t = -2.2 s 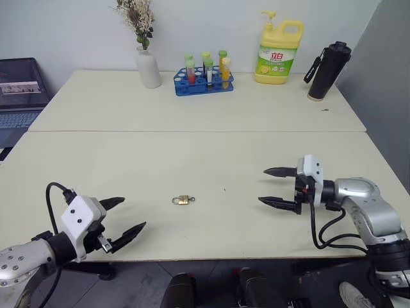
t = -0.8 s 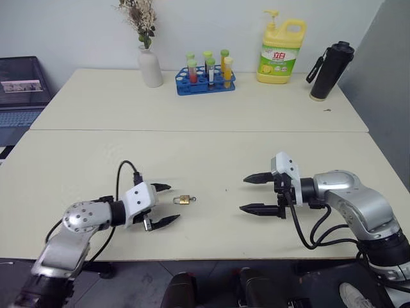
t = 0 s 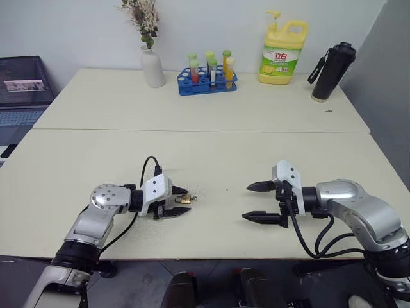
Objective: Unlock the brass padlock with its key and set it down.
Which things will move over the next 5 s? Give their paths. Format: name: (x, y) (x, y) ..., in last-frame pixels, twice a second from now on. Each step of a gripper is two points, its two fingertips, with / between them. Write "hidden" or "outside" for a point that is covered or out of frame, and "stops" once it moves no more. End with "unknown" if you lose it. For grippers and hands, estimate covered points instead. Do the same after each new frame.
brass padlock: (181, 200) (188, 203) (198, 193) (208, 186) (211, 184) (212, 186) (213, 188) (213, 189) (214, 189) (215, 185) (215, 184)
small silver key: (192, 199) (199, 202) (209, 193) (219, 185) (222, 184) (223, 186) (224, 188) (224, 189) (224, 189) (225, 184) (225, 183)
left gripper: (188, 192)/(191, 209) (193, 198)/(195, 208) (204, 187)/(204, 198) (214, 179)/(212, 190) (217, 178)/(214, 189) (218, 180)/(215, 191) (219, 182)/(216, 192) (219, 183)/(216, 192) (219, 183)/(216, 193) (220, 179)/(217, 189) (220, 178)/(217, 189)
right gripper: (246, 188)/(242, 215) (248, 180)/(243, 208) (248, 174)/(242, 201) (235, 174)/(228, 197) (224, 179)/(219, 191) (221, 184)/(219, 189) (221, 187)/(220, 189) (222, 184)/(221, 187) (224, 175)/(220, 189) (221, 177)/(214, 197) (216, 178)/(211, 191)

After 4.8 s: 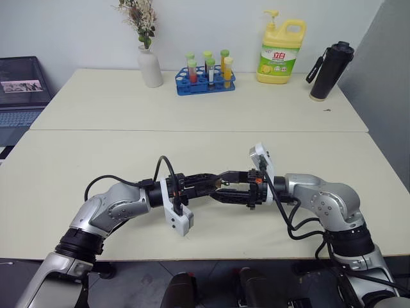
brass padlock: (215, 184) hidden (212, 185) (218, 178) (218, 182) (217, 180) (217, 180) (217, 180) (217, 178) (219, 184) (221, 192)
left gripper: (220, 178)/(217, 189) (220, 178)/(217, 189) (218, 176)/(218, 191) (203, 164)/(209, 201) (198, 150)/(200, 154) (209, 174)/(208, 178) (210, 181)/(210, 185) (214, 175)/(213, 178) (214, 170)/(214, 173) (208, 175)/(207, 184) (197, 187)/(196, 207)
right gripper: (217, 176)/(209, 194) (216, 180)/(213, 186) (212, 181)/(209, 186) (221, 176)/(218, 182) (220, 179)/(217, 186) (219, 177)/(216, 184) (219, 176)/(217, 184) (220, 176)/(217, 184) (220, 176)/(217, 184) (221, 182)/(218, 190) (224, 192)/(220, 199)

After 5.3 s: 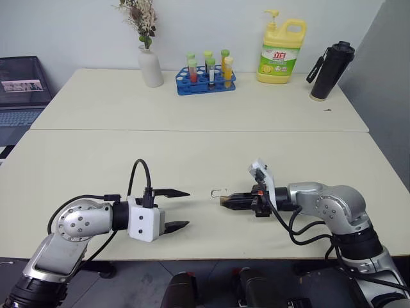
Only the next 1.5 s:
left gripper: (190, 194)/(190, 221) (194, 196)/(193, 223) (189, 196)/(191, 222) (180, 195)/(185, 220)
right gripper: (225, 198)/(222, 205) (224, 202)/(217, 209) (240, 187)/(232, 204) (250, 178)/(247, 207)

